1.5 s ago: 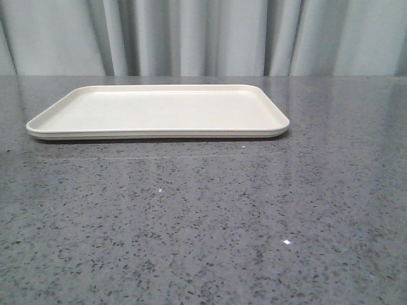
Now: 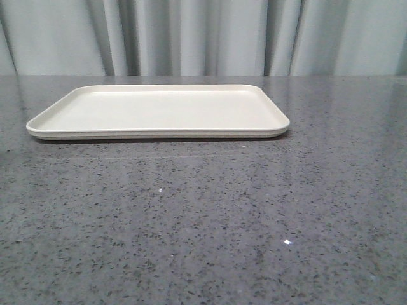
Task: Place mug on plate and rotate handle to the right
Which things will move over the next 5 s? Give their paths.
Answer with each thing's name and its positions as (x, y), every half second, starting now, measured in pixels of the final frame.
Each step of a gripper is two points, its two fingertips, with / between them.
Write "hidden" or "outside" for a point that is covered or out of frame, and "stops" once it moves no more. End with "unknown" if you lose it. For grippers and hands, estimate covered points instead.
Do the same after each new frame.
white smiley mug with black handle: hidden hidden hidden hidden hidden hidden hidden (18, 61) (102, 30) (162, 78) (167, 83)
left gripper: outside outside outside outside outside outside outside outside outside (121, 60)/(132, 57) (127, 67)/(136, 64)

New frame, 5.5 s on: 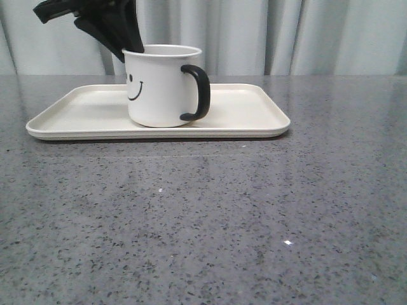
white smiley mug with black handle: (166, 86) (165, 86) (165, 86) (165, 86) (165, 86) (165, 86) (165, 86) (166, 86) (172, 83) (172, 54) (167, 55)
left gripper: (128, 64)/(140, 56) (110, 47)/(160, 35) outside outside outside outside outside outside outside outside outside
right gripper: outside outside outside outside outside outside (177, 43)/(211, 41) (179, 66)/(208, 66) (189, 67)/(200, 66) outside (160, 39)/(169, 35)

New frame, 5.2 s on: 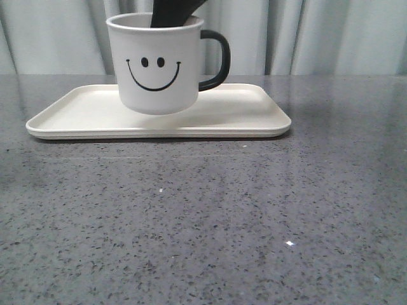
white smiley mug with black handle: (163, 63) (176, 74) (173, 76) (172, 75) (171, 79) (170, 84) (169, 86) stops
right gripper: (160, 39)/(169, 35) (173, 55)/(182, 51) (170, 57)/(179, 53) (169, 57)/(178, 53) (169, 62)/(178, 58) (167, 68)/(177, 64) (168, 54)/(183, 46) (169, 27)/(193, 14) outside outside outside

